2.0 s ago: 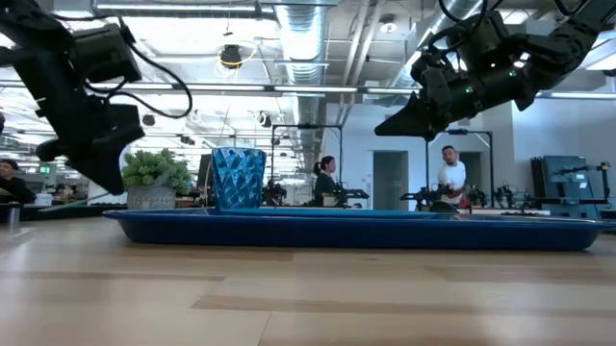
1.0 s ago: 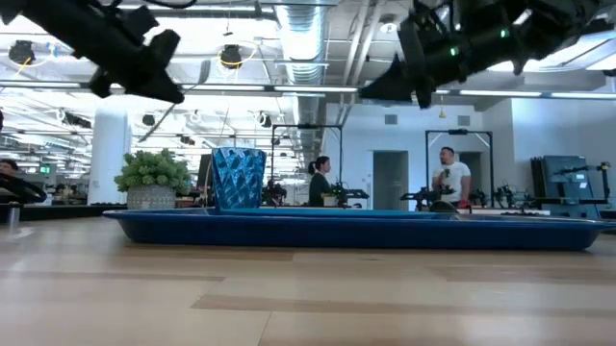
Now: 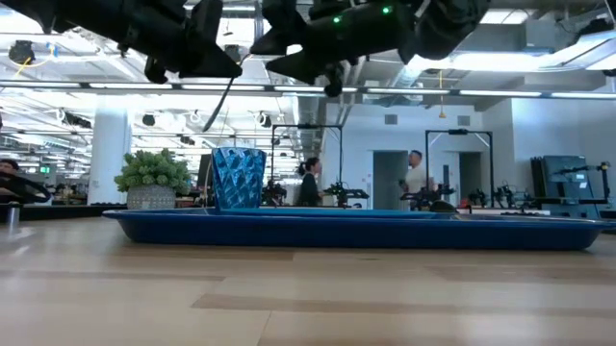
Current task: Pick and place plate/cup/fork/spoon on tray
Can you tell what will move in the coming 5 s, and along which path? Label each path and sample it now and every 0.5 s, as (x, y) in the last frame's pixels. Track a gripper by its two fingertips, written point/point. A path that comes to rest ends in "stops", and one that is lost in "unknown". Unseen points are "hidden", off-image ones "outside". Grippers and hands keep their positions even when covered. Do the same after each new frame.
fork with teal handle: (234, 75) (236, 73) (239, 73) (244, 73) (290, 80) (378, 124) (436, 171) (451, 189) (460, 208) hidden hidden
dark blue tray: (359, 230) (359, 230) (359, 230) (359, 230) (359, 230) (359, 230) (359, 230) (359, 230) (375, 231) (381, 231) (382, 231)
light blue plate: (334, 215) (334, 215) (334, 215) (334, 215) (334, 215) (334, 215) (334, 215) (334, 215) (342, 215) stops
robot's left gripper: (239, 73)/(239, 73) (242, 71)/(242, 71) (243, 71)/(243, 71) (244, 73)/(246, 72) (239, 69)/(244, 64) (216, 63)/(216, 63) (214, 72)/(214, 72) (215, 77)/(215, 77) stops
robot's right gripper: (252, 50)/(268, 67) (246, 47)/(255, 58) (249, 51)/(250, 52) (249, 52)/(249, 52) (279, 41)/(279, 41) (366, 104)/(366, 104) (424, 164)/(424, 164) (427, 174)/(427, 174) (436, 211)/(437, 211) (441, 223)/(446, 227) (440, 223)/(448, 228)

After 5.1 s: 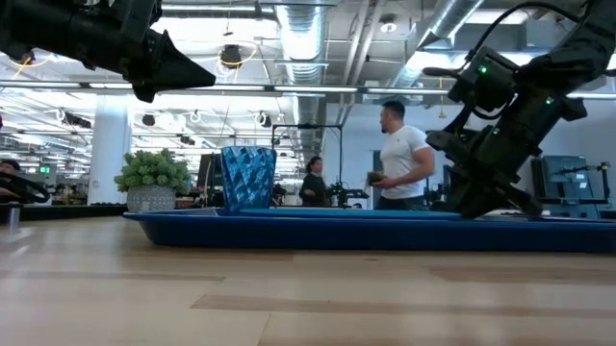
robot's left gripper: (214, 81)/(214, 81) (213, 85)/(213, 85) (212, 87)/(212, 87) (212, 87)/(212, 87) (211, 90)/(211, 90) (208, 98)/(208, 98) (207, 99)/(207, 99) (206, 102)/(206, 102) (205, 104)/(205, 104) (203, 110)/(203, 110) (203, 105)/(203, 105)
robot's right gripper: (440, 222)/(448, 227) (442, 211)/(450, 215) (446, 208)/(459, 213) (460, 219)/(470, 219) (464, 229)/(470, 229) (472, 229)/(475, 229) (473, 229)/(476, 229) (473, 229)/(480, 229) (459, 214)/(474, 214) (543, 182)/(544, 182) (584, 225)/(584, 225)

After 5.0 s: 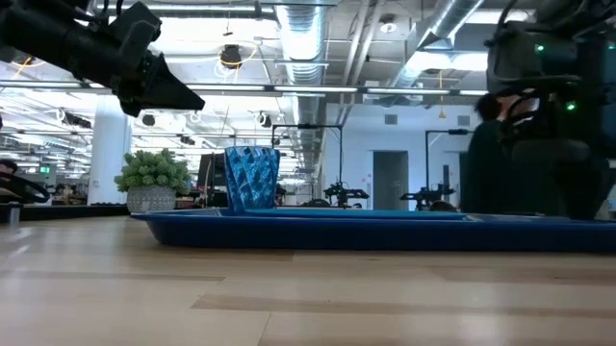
dark blue tray: (389, 232) (358, 231) (352, 231) (347, 231) stops
blue faceted cup: (252, 185) (237, 185) stops
light blue plate: (351, 215) (329, 215) (324, 215) (318, 215) stops
robot's left gripper: (203, 105)/(203, 105) (182, 109)/(182, 109) (150, 170)/(150, 170) (151, 163)/(151, 163) (171, 125)/(171, 125) (184, 108)/(184, 108) (183, 106)/(183, 106) (169, 88)/(169, 88) stops
robot's right gripper: (584, 225)/(584, 225) (558, 228)/(559, 228) (559, 227)/(559, 227) (537, 207)/(538, 208) (430, 147)/(430, 147) (415, 107)/(415, 107) (443, 118)/(443, 118) (459, 115)/(459, 115) (471, 104)/(471, 105) (469, 114)/(469, 115) (469, 114)/(469, 115)

